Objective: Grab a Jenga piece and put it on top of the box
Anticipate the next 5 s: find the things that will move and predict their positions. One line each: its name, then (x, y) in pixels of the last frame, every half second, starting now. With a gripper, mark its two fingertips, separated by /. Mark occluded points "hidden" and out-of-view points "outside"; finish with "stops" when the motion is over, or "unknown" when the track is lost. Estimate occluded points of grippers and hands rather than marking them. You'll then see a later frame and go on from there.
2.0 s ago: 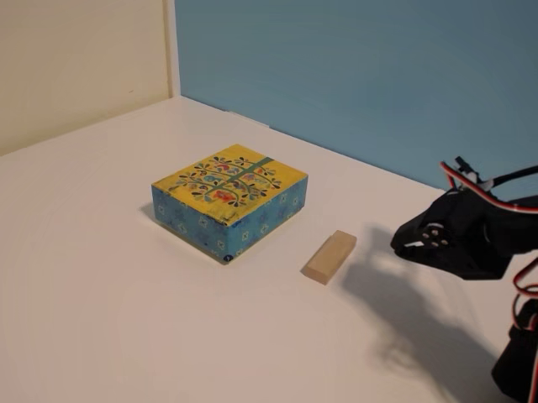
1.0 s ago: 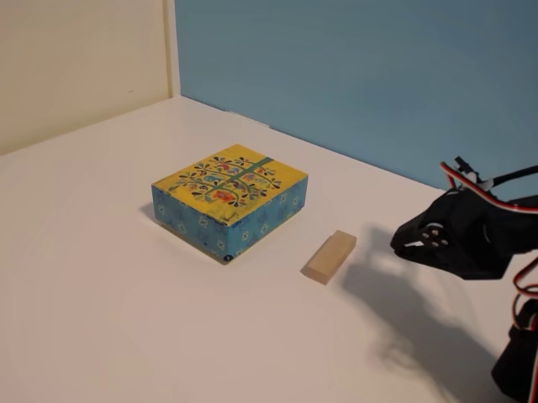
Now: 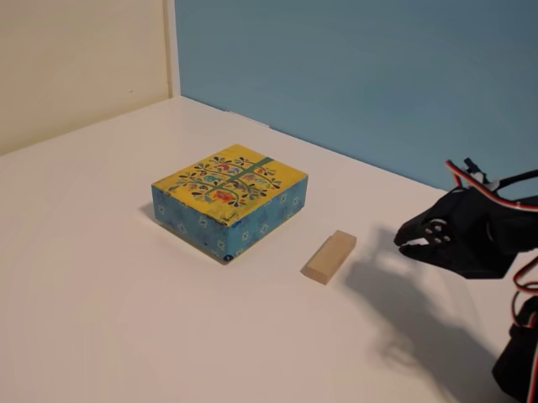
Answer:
gripper: (402, 249)/(401, 249) (398, 232)/(393, 225) (384, 219)/(374, 206) (373, 224)/(351, 209) (372, 244)/(335, 229) (363, 265)/(325, 255) (355, 272)/(316, 265) (340, 266)/(300, 260) (335, 241)/(295, 229) (337, 233)/(298, 220) (335, 235)/(295, 221)

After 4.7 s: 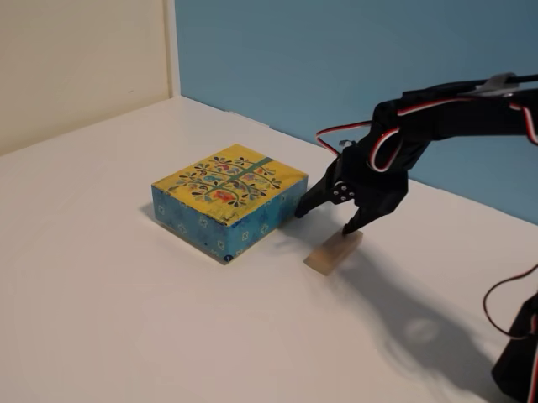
wooden Jenga block: (334, 251) (334, 250) (334, 250) (334, 250) (334, 250) (334, 250) (335, 248) (336, 242) (338, 236) (336, 225) (321, 193)
gripper: (341, 233)/(302, 219) (342, 233)/(302, 218) (358, 226)/(317, 210) (374, 245)/(332, 231) (368, 252)/(328, 240) (360, 257)/(320, 246) (351, 262)/(310, 252) (346, 261)/(327, 256) (343, 257)/(328, 253) (342, 223)/(328, 217) (338, 173)/(324, 163)

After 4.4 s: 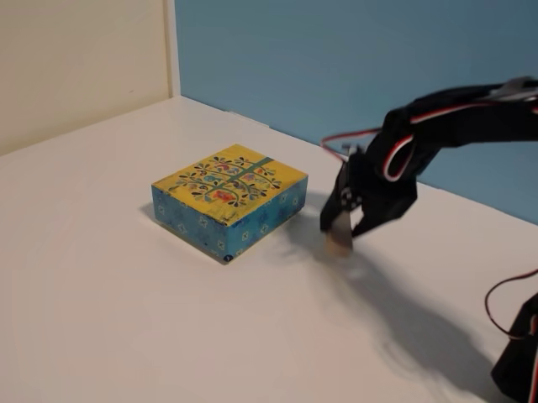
wooden Jenga block: (339, 231) (324, 199) (309, 168) (293, 136) (266, 149) (249, 156) (237, 164) (239, 177) (238, 176) (231, 178) (230, 178)
gripper: (345, 237)/(330, 232) (340, 183)/(326, 174) (327, 147)/(314, 135) (296, 144)/(282, 132) (270, 160)/(255, 151) (254, 162)/(238, 154) (240, 174)/(224, 166) (242, 186)/(227, 180) (244, 183)/(229, 177) (246, 181)/(217, 167) (256, 184)/(222, 169)

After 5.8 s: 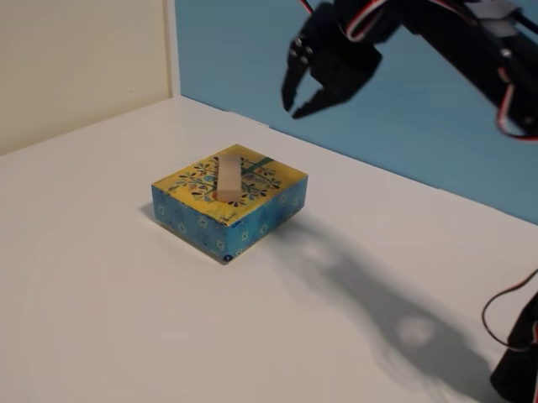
gripper: (288, 113)/(288, 113) (314, 161)/(314, 160) (327, 196)/(327, 196) (343, 216)/(343, 216) (345, 232)/(345, 232) (359, 226)/(359, 226) (387, 230)/(387, 230) (408, 244)/(408, 244) stops

